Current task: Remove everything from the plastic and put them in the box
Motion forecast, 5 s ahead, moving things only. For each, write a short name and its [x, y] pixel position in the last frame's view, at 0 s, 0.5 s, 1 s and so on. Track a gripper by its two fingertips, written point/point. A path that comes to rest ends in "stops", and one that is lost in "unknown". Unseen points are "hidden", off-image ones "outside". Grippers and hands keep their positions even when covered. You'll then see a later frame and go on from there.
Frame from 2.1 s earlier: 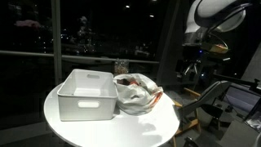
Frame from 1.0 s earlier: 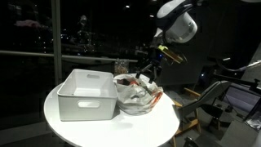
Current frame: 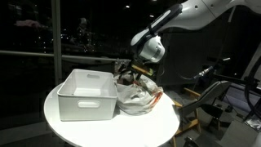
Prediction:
black bowl: [130, 87] hidden hidden hidden [136, 91] [135, 85] [133, 79] [131, 74] [126, 70] [117, 64] [106, 65]
orange plush carrot with green leaves: [136, 85] hidden hidden hidden [147, 91] [145, 87] [143, 83] [141, 80] [136, 76] [129, 65] [118, 64]
gripper: [130, 83]/[120, 79] [136, 86]/[125, 83] [135, 89]/[124, 88] [134, 90]/[129, 90] [132, 89]/[131, 89] [130, 80]/[129, 80] [124, 72]/[123, 71] [124, 65]/[123, 63] [118, 65]/[116, 64] [108, 63]/[107, 63] [99, 66]/[98, 67]

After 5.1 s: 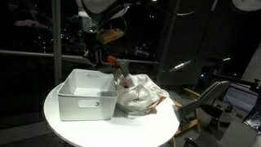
black bowl: [105, 65] [101, 78] [96, 90] [87, 99] stops
orange plush carrot with green leaves: [117, 64] [111, 75] [104, 88] [93, 104] stops
gripper: [98, 68]/[97, 68] [91, 82]/[90, 83] [90, 94]/[88, 96] [90, 83]/[82, 89] [105, 67]/[92, 70] [127, 73]/[114, 71] [129, 89]/[116, 86] [136, 88]/[125, 84] [141, 91]/[130, 86] [137, 95]/[126, 90] [141, 95]/[130, 92]

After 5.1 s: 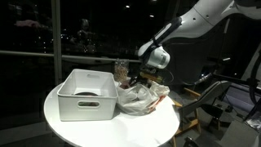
purple patterned cloth: hidden hidden hidden hidden hidden [140, 86] [135, 75] [127, 59] [119, 43] [103, 56] [93, 59]
white plastic bag with red print: [141, 97] [141, 98] [141, 98] [141, 98] [141, 96] [142, 93] stops
gripper: [142, 95]/[131, 92] [146, 96]/[135, 93] [144, 98]/[137, 96] [140, 98]/[139, 98] [141, 94]/[140, 94] [144, 82]/[144, 82] [145, 57]/[144, 57] [141, 28]/[140, 28] [125, 6]/[124, 5] [102, 27]/[101, 27] [85, 34]/[84, 34]

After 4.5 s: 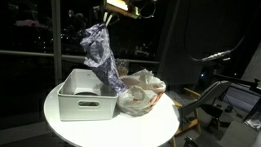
purple patterned cloth: [102, 57] [92, 59] [78, 53] [63, 46] [80, 65] [94, 75] [98, 85] [97, 94] stops
gripper: [101, 30]/[100, 29] [84, 32]/[83, 32] outside outside [96, 28]/[95, 28] [101, 41]/[100, 41] [107, 73]/[106, 73] [105, 87]/[101, 87] [116, 81]/[104, 79] [128, 86]/[116, 83] [138, 87]/[126, 86]

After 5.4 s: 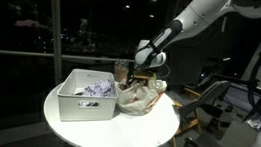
gripper: [141, 90]/[130, 89] [141, 97]/[129, 97] [141, 100]/[129, 99] [143, 94]/[131, 92] [141, 89]/[129, 88] [139, 94]/[127, 93] [134, 101]/[123, 101] [133, 103]/[121, 102] [130, 103]/[124, 103] [129, 103]/[128, 103] [133, 105]/[133, 105]

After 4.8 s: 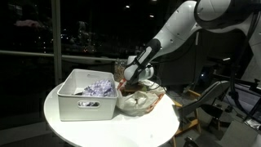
white plastic bag with red print: [139, 98] [141, 99] [143, 97] [145, 93] [146, 93] [145, 94] [144, 94] [144, 94] [144, 94] [141, 92] [139, 91]
brown plush toy: hidden hidden hidden hidden [145, 89] [143, 87] [141, 85] [141, 86] [141, 85] [137, 78] [122, 60]
pink cloth: hidden hidden hidden [153, 91] [154, 92] [152, 91] [151, 90] [152, 91] [153, 92] [148, 85] [130, 76]
gripper: [131, 104]/[131, 104] [137, 104]/[137, 104] [139, 96]/[139, 96] [140, 86]/[140, 86] [147, 84]/[147, 84] [155, 86]/[155, 86] [146, 73]/[145, 74] [141, 71]/[141, 71] [152, 83]/[152, 83] [147, 76]/[147, 76] [133, 64]/[132, 64]

